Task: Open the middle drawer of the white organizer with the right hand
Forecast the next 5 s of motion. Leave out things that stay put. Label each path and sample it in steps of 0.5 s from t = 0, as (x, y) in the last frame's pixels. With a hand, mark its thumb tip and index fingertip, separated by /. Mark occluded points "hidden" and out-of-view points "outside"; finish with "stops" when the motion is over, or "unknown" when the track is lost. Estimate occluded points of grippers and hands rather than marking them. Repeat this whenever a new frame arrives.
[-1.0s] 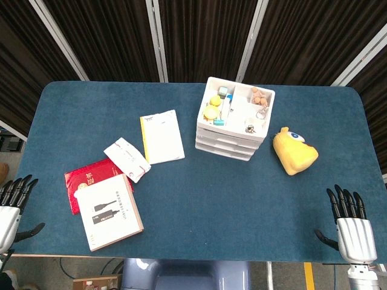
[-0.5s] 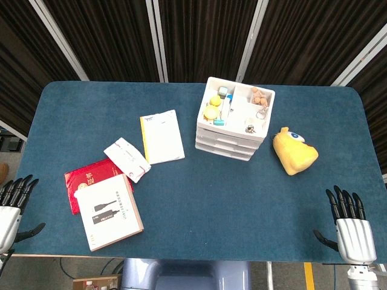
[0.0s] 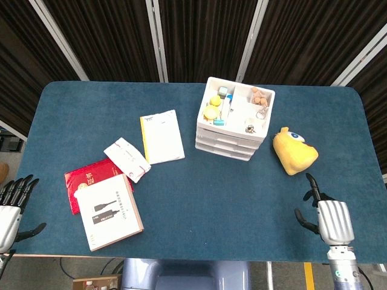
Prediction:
translucent middle drawer: (229, 132) (229, 132) (229, 132) (229, 132) (229, 132) (228, 132) (224, 134) (221, 139) (221, 140) (221, 140) (218, 146)
right robot hand: (296, 209)/(307, 173) (260, 190)/(256, 163) (227, 180)/(225, 157) (214, 168)/(217, 147) (212, 164)/(218, 144) (210, 161)/(213, 144) (205, 165)/(205, 149) (200, 179)/(205, 158) (207, 182)/(210, 159) (225, 172)/(226, 150) (229, 176)/(221, 168)

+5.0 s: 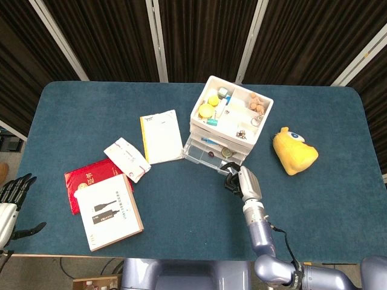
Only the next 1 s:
translucent middle drawer: (218, 146) (214, 156) (213, 158)
right robot hand: (229, 176)/(221, 168) (227, 185)/(218, 179) (217, 195)/(227, 163)

